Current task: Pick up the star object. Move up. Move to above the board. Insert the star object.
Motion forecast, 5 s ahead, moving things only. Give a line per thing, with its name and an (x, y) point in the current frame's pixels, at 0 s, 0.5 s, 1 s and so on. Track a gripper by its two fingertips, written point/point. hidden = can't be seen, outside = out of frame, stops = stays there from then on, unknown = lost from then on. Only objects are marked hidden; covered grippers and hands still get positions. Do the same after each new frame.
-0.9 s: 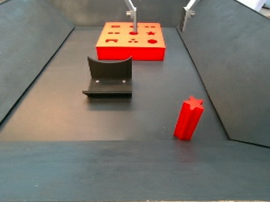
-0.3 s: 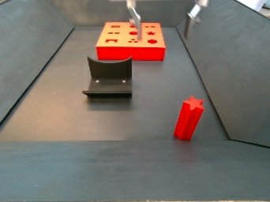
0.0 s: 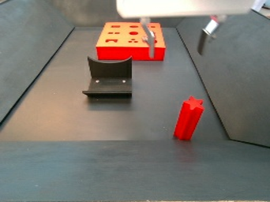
red star peg: (189, 118) (189, 118) (189, 118) (189, 118) (185, 118) (184, 118) (184, 114) (187, 99) (192, 79) (196, 59) (203, 25)
gripper: (155, 55)/(197, 53) (165, 86)/(209, 81) (168, 113)/(211, 107) (164, 119)/(205, 112) (176, 117)/(194, 113) (175, 115)/(193, 112) (172, 113)/(191, 110) (178, 97)/(198, 94) (177, 85)/(201, 81) (178, 59)/(208, 55) (185, 12)/(223, 7)

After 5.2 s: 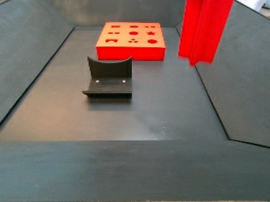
red star peg: (207, 11) hidden hidden hidden hidden hidden hidden hidden (153, 7) (150, 18) (150, 22)
gripper: outside outside outside outside outside outside outside outside outside (145, 15)/(155, 13) (145, 19)/(155, 18)

